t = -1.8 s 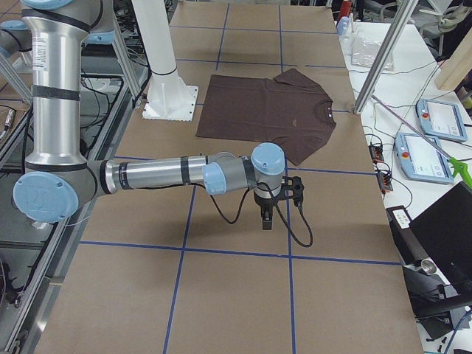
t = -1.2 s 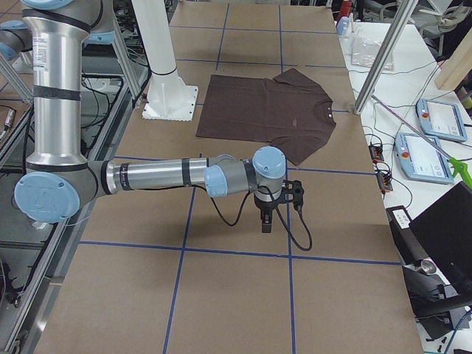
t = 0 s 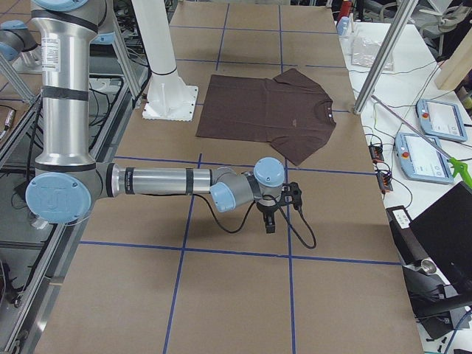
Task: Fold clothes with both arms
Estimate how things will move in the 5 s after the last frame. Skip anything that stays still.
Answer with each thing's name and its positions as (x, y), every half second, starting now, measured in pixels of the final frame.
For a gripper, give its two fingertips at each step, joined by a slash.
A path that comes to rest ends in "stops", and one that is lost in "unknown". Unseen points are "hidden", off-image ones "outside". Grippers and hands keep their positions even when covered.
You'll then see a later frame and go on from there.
robot's left gripper: outside outside outside outside outside outside outside outside outside outside (278, 0)/(276, 4)
robot's right gripper: (266, 206)/(269, 228) (286, 169)/(287, 188) (302, 150)/(302, 165) (305, 152)/(304, 164) (300, 156)/(299, 168) (299, 159)/(298, 167) (298, 162)/(298, 163) (300, 139)/(300, 139) (306, 128)/(306, 128) (307, 120)/(306, 124) (306, 107)/(302, 121)

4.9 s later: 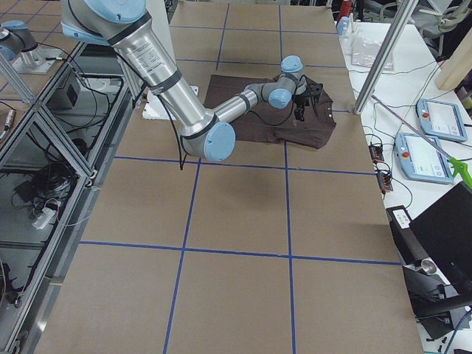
robot's left gripper: outside/(274, 1) (287, 34)/(288, 39) (292, 54)/(294, 60) (294, 65)/(296, 71) (293, 66)/(295, 72) (293, 67)/(295, 72) (293, 68)/(294, 72) (294, 70)/(294, 70) (296, 72)/(296, 72) (295, 80)/(295, 80) (297, 85)/(297, 86)
robot's right gripper: (307, 107)/(303, 120) (299, 111)/(294, 128) (293, 117)/(287, 135) stops

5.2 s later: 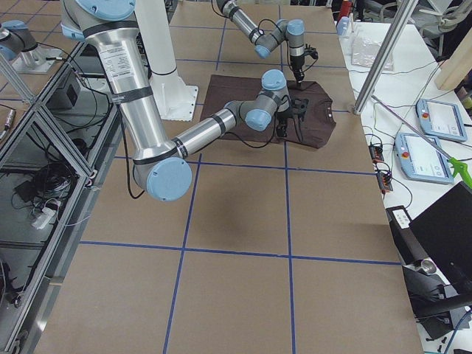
robot's left gripper: (298, 86)/(298, 86) (293, 80)/(295, 83) (278, 71)/(280, 74) (272, 71)/(274, 74) (272, 71)/(274, 74) (272, 70)/(274, 74) (272, 70)/(274, 73) (272, 70)/(274, 73) (271, 70)/(274, 73) (271, 69)/(274, 72) (263, 66)/(266, 68)
robot's right gripper: (290, 119)/(285, 136) (285, 114)/(279, 131) (250, 110)/(242, 125) (220, 113)/(211, 124) (208, 122)/(199, 130) (207, 128)/(198, 135) (205, 132)/(197, 138) (203, 133)/(196, 138) (201, 133)/(195, 138) (198, 134)/(198, 134) (199, 130)/(199, 130)

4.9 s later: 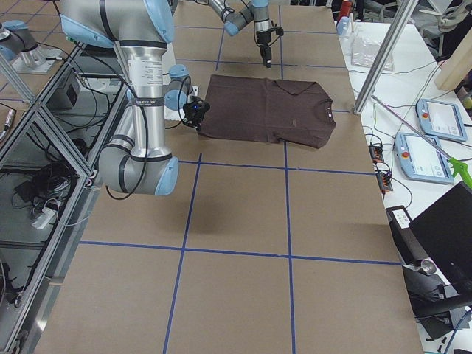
robot's left gripper: (265, 66)/(268, 68) (238, 69)/(242, 72) (220, 71)/(224, 75) (213, 72)/(217, 76) (213, 73)/(216, 77) (212, 74)/(215, 77) (211, 74)/(214, 78) (211, 75)/(213, 78) (212, 76)/(212, 76) (202, 65)/(202, 65) (207, 64)/(207, 64)
robot's right gripper: (199, 130)/(199, 131) (201, 129)/(200, 129) (201, 129)/(201, 129) (201, 130)/(201, 130) (202, 130)/(201, 130) (202, 130)/(202, 130) (202, 130)/(202, 130) (202, 129)/(202, 130) (202, 128)/(202, 129) (197, 121)/(196, 122) (211, 117)/(211, 117)

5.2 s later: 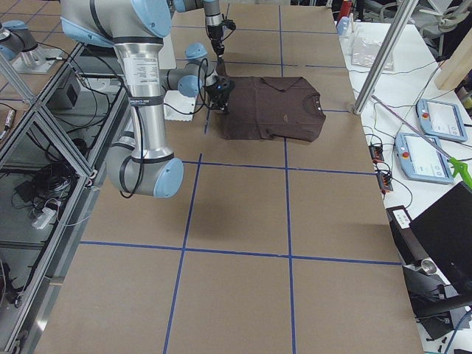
dark brown T-shirt: (268, 107) (279, 107) (285, 107) (290, 106) (292, 107) stops
robot's left gripper: (221, 62)/(222, 62) (263, 61)/(263, 61) (287, 64)/(287, 64) (298, 68)/(298, 68) (301, 67)/(301, 67) (302, 66)/(302, 66) (302, 68)/(302, 69) (301, 65)/(303, 67) (297, 63)/(299, 65) stops
robot's right gripper: (227, 111)/(227, 112) (268, 117)/(268, 118) (301, 126)/(301, 126) (315, 129)/(314, 129) (318, 130)/(318, 130) (321, 130)/(321, 131) (321, 130)/(320, 130) (319, 119)/(317, 123) (291, 124)/(284, 134) (275, 134)/(267, 144) (270, 137)/(264, 143)

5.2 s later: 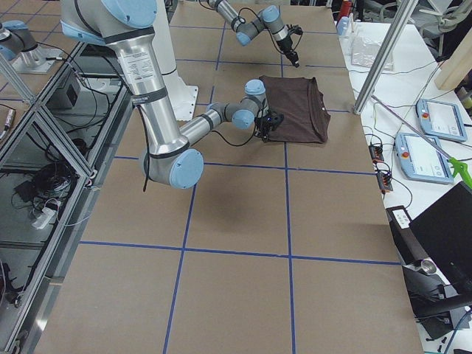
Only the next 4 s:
dark brown T-shirt: (294, 110) (273, 116) (252, 121) (236, 125) stops
robot's left gripper: (295, 65)/(297, 67) (295, 66)/(297, 67) (291, 66)/(293, 68) (284, 64)/(286, 65) (261, 71)/(264, 71) (244, 80)/(248, 83) (239, 83)/(243, 87) (239, 86)/(242, 90) (241, 88)/(242, 90)
robot's right gripper: (267, 138)/(266, 139) (261, 128)/(261, 128) (213, 118)/(213, 119) (188, 118)/(186, 121) (216, 102)/(208, 115) (237, 95)/(228, 111) (240, 93)/(231, 108) stops

